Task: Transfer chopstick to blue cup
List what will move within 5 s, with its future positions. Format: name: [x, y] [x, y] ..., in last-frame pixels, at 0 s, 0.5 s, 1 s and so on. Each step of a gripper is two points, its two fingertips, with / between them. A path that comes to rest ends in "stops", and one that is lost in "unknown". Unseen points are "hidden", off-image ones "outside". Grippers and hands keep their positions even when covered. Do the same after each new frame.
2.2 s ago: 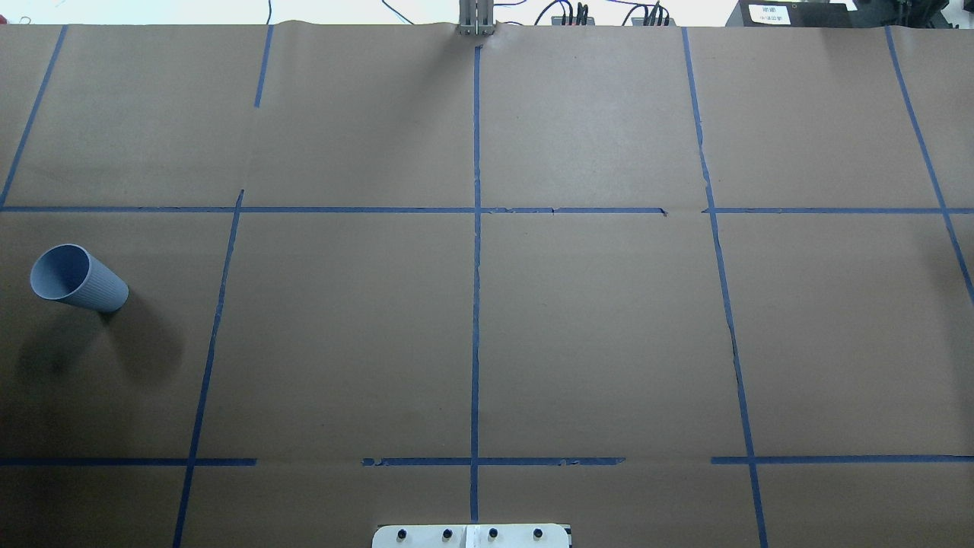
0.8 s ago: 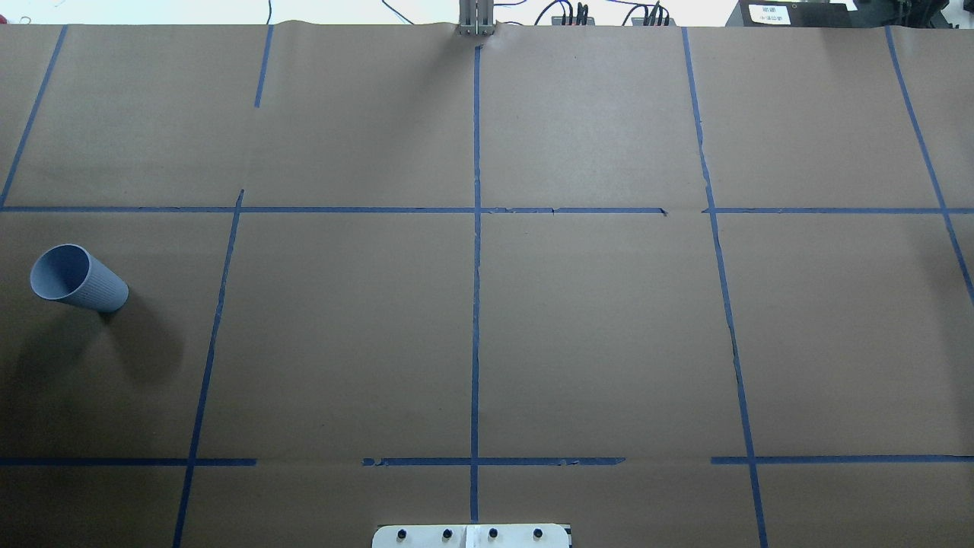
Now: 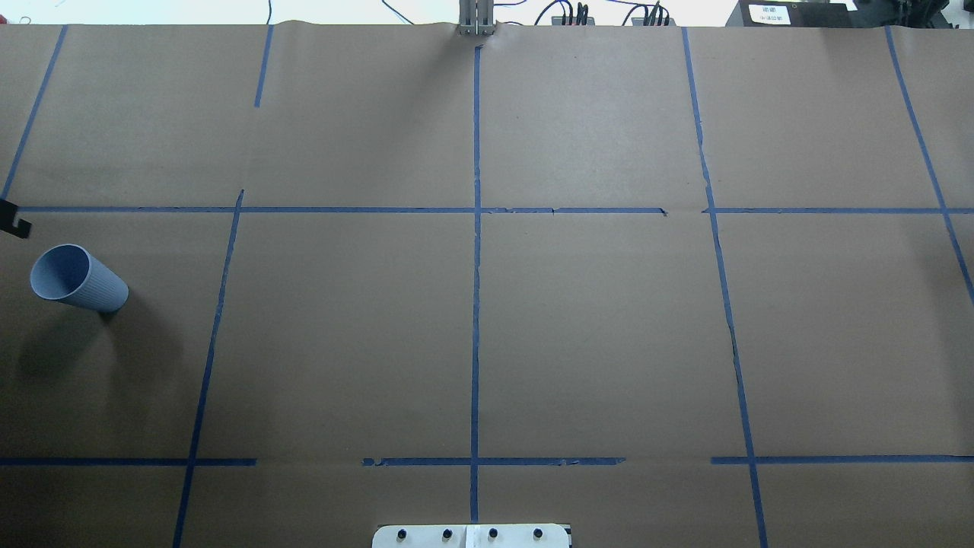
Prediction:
blue cup: [78, 279] [78, 279] [78, 279] [82, 271] [129, 231] [257, 204] [353, 228] [450, 253] [474, 263] stops
robot's left gripper: outside/[23, 231] [3, 268]/[61, 267] [30, 284]/[71, 283] [60, 281]/[62, 281] [80, 221]/[83, 221] [254, 212]/[257, 211] [426, 246]/[428, 245] [451, 268]/[454, 268] [448, 271]/[457, 269] [408, 261]/[464, 248] [318, 233]/[381, 216]

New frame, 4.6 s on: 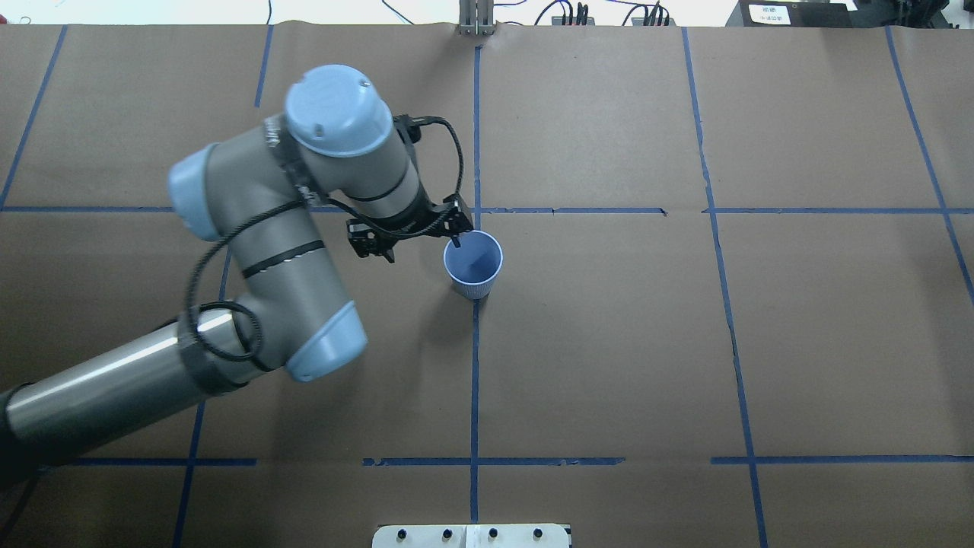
robot's left gripper: [393, 255]/[452, 241] [277, 228]/[341, 215] [147, 209]/[212, 215] stops

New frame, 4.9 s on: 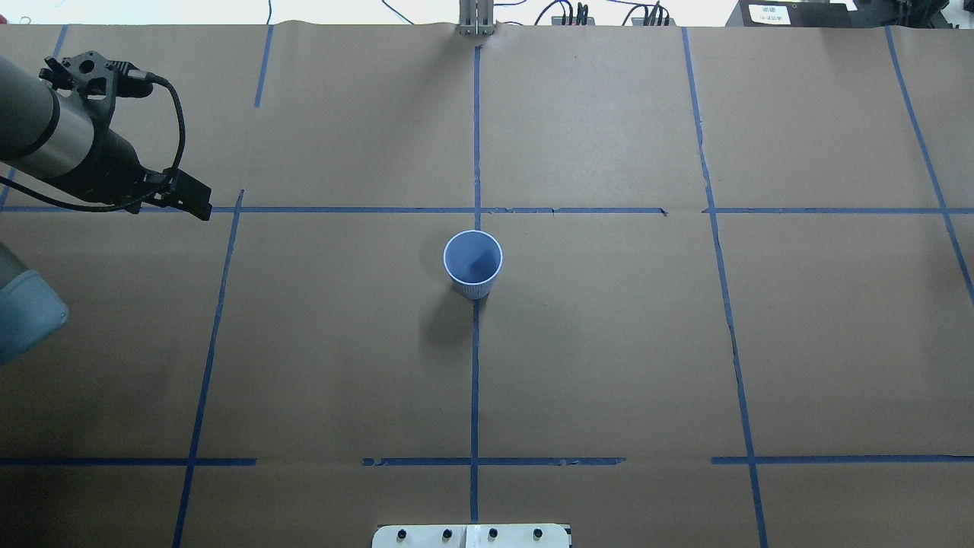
pink chopstick: hidden hidden hidden [969, 110] [860, 134] [688, 172] [569, 198] [523, 185] [487, 178] [478, 198] [470, 219]
robot's left gripper: [141, 207]/[206, 213] [141, 207]/[206, 213] [139, 208]/[204, 214] [132, 207]/[197, 213] [79, 192]/[145, 199] outside/[54, 175] outside stops
robot's right gripper: outside outside outside outside outside [674, 107]/[681, 110] [580, 158]/[587, 160] [532, 136]/[539, 139] [495, 139]/[501, 141] [489, 158]/[496, 160] [462, 141]/[512, 157]

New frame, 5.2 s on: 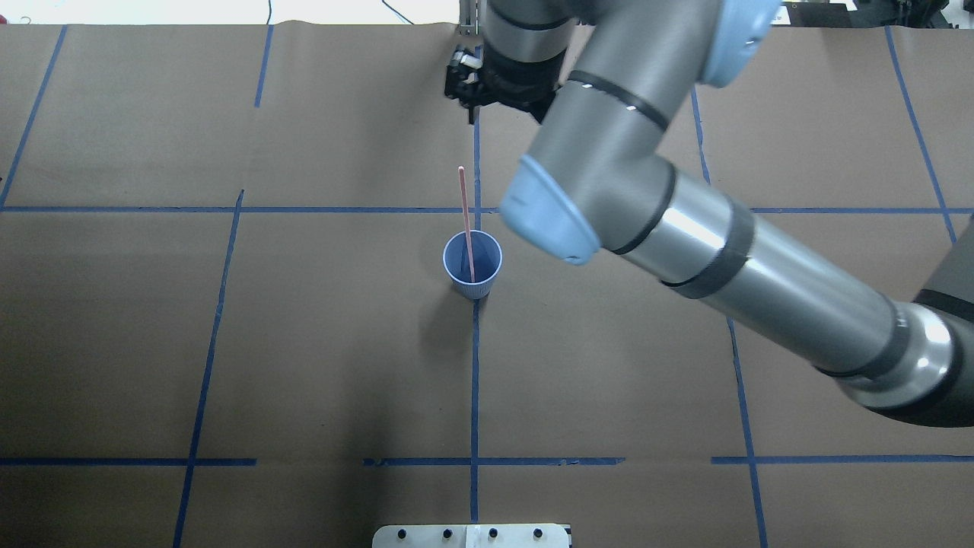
robot's right gripper: [482, 123]/[550, 145] [724, 131]/[801, 140] [946, 156]/outside outside outside outside outside outside stops

